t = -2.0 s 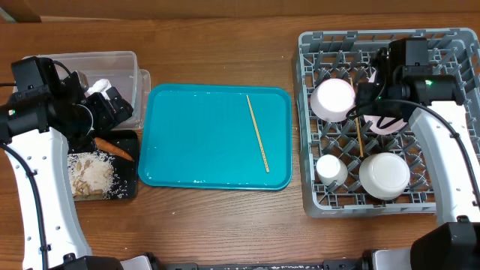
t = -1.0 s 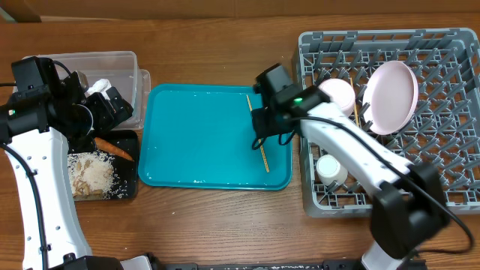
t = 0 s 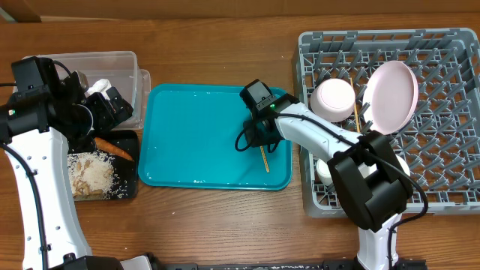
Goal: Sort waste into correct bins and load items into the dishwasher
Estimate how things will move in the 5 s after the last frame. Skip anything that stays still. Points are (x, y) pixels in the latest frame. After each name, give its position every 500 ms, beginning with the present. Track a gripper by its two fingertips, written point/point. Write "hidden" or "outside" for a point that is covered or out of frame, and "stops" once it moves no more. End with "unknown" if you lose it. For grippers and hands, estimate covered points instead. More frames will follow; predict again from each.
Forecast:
wooden chopstick: (258, 133) (258, 121) (316, 100) (373, 91) (359, 109) stops
robot's right gripper: (255, 138)/(261, 137) (260, 137)/(260, 137) (322, 96)/(322, 96) (374, 91)/(374, 91) (364, 90)/(383, 91) (342, 92)/(365, 92) (324, 109)/(364, 106) (328, 108)/(370, 103) (388, 143)/(448, 133) (407, 196)/(473, 183) (346, 155)/(390, 141)

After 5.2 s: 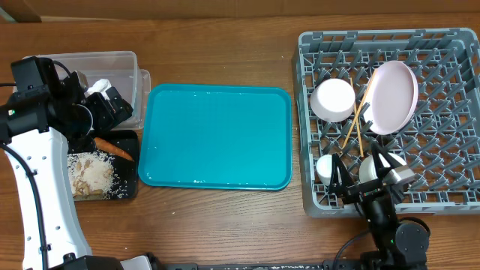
robot's left gripper: (99, 131)/(132, 108) (99, 131)/(132, 108) (99, 131)/(132, 108) (106, 129)/(147, 115) (97, 206)/(153, 217) (124, 186)/(169, 191) (141, 153)/(181, 160) (150, 158)/(187, 164) stops

